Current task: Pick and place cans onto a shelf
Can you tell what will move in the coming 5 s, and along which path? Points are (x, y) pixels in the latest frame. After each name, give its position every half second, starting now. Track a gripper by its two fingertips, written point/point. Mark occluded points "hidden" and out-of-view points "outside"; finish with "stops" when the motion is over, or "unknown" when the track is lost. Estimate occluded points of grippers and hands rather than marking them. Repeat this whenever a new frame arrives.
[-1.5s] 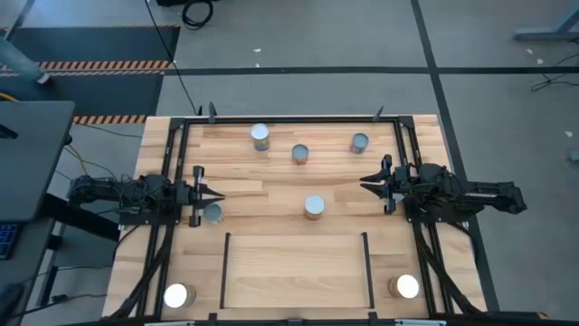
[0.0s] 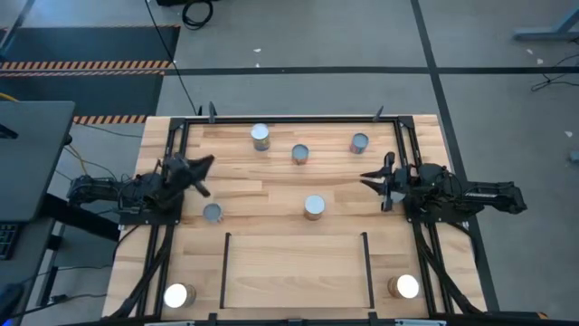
tall can with yellow label: (261, 137) (261, 137) (261, 137) (261, 137) (261, 137) (261, 137) (261, 137) (262, 137) (264, 141) (265, 165) (252, 213)
robot's left gripper: (212, 156)/(213, 157) (202, 136)/(204, 137) (237, 121)/(238, 121) (253, 114)/(261, 119) (253, 120)/(269, 126) (252, 128)/(271, 130) (252, 128)/(271, 126) (252, 129)/(271, 127) (257, 130)/(273, 132) (269, 143)/(279, 155) (250, 217)/(252, 237)
robot's right gripper: (360, 178)/(360, 174) (363, 163)/(365, 159) (363, 141)/(365, 138) (365, 137)/(367, 136) (364, 140)/(367, 138) (365, 139)/(367, 137) (365, 139)/(367, 137) (365, 138)/(368, 135) (365, 136)/(367, 134) (361, 136)/(363, 133) (335, 148)/(337, 144)

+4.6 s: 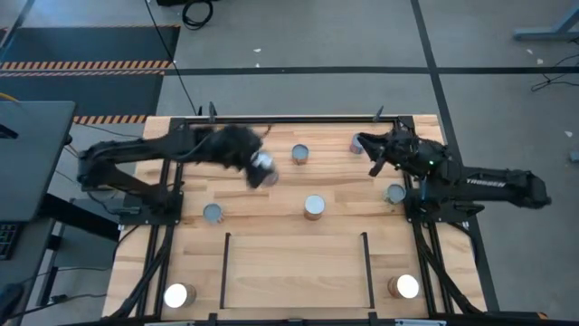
tall can with yellow label: (265, 169) (251, 221) (248, 242) (248, 249) stops
robot's left gripper: (263, 157)/(271, 172) (251, 222)/(254, 244) (253, 233)/(258, 257) (252, 232)/(258, 258) (252, 236)/(254, 263) (255, 197)/(262, 224) (246, 169)/(256, 189) (213, 161)/(223, 179) (204, 165)/(211, 184) (193, 211)/(192, 233) (176, 281)/(168, 306)
robot's right gripper: (355, 137)/(357, 134) (332, 150)/(334, 146) (329, 172)/(331, 167) (334, 190)/(337, 178) (342, 189)/(346, 173) (360, 209)/(359, 193) (343, 213)/(343, 196) (310, 201)/(310, 177) (291, 185)/(293, 162) (304, 179)/(309, 157) (316, 190)/(321, 168)

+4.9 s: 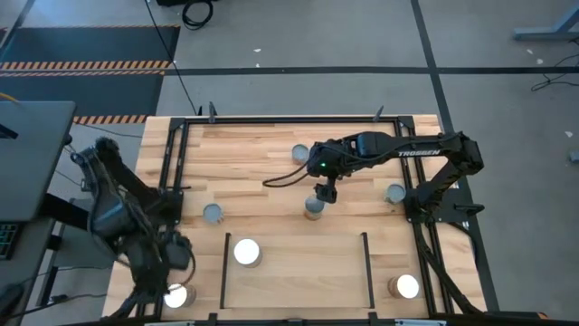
tall can with silver lid: (179, 295) (179, 295) (179, 295) (180, 295) (184, 294) (187, 293) (223, 295) (238, 284) (243, 286) stops
robot's left gripper: (176, 271)/(169, 297) (171, 290)/(163, 317) (171, 286)/(164, 313) (171, 285)/(166, 311) (183, 282)/(181, 306) (174, 288)/(173, 313) (212, 287)/(222, 307) (227, 275)/(242, 292) (231, 277)/(247, 295) stops
robot's right gripper: (315, 189)/(320, 167) (320, 190)/(327, 168) (320, 188)/(327, 166) (320, 190)/(327, 168) (322, 194)/(328, 173) (330, 186)/(336, 164) (329, 180)/(337, 159) (328, 179)/(337, 158) (328, 179)/(337, 159) (330, 184)/(337, 162) (330, 185)/(336, 163)

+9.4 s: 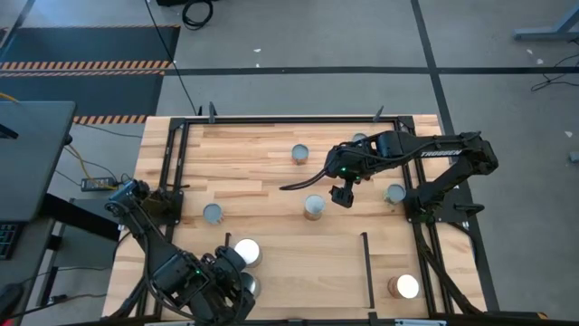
tall can with orange label: (314, 207) (314, 207) (314, 207) (314, 207) (314, 207) (314, 207) (314, 207) (311, 206) (299, 198) (291, 229) (289, 254)
robot's left gripper: (235, 278)/(252, 296) (235, 273)/(251, 292) (235, 274)/(253, 294) (227, 251)/(243, 271) (218, 165)/(233, 183) (204, 104)/(222, 121) (201, 79)/(219, 97) stops
robot's right gripper: (330, 193)/(336, 171) (329, 193)/(335, 171) (329, 194)/(335, 172) (330, 193)/(336, 172) (303, 171)/(309, 152) (306, 204)/(304, 183) (313, 216)/(307, 195) (319, 216)/(313, 195) (310, 209)/(308, 191) (296, 232)/(299, 212) (285, 265)/(290, 243)

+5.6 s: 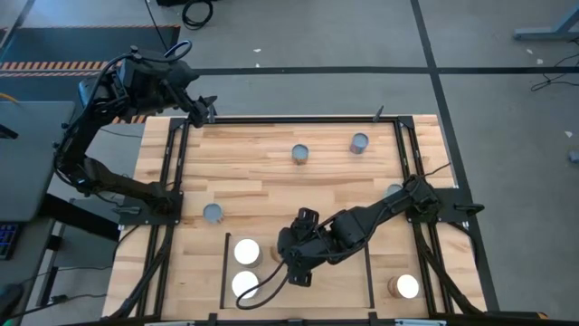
tall can with reddish label: (404, 287) (404, 287) (404, 287) (404, 287) (404, 287) (404, 287) (404, 287) (404, 287) (404, 287) (411, 297) (420, 309)
robot's right gripper: (284, 260)/(288, 236) (280, 263)/(284, 236) (290, 259)/(292, 230) (295, 263)/(298, 236) (297, 265)/(299, 237) (361, 304)/(361, 272) (406, 304)/(407, 275) (421, 308)/(410, 279) (412, 303)/(401, 276) (416, 299)/(404, 274) (431, 314)/(420, 292)

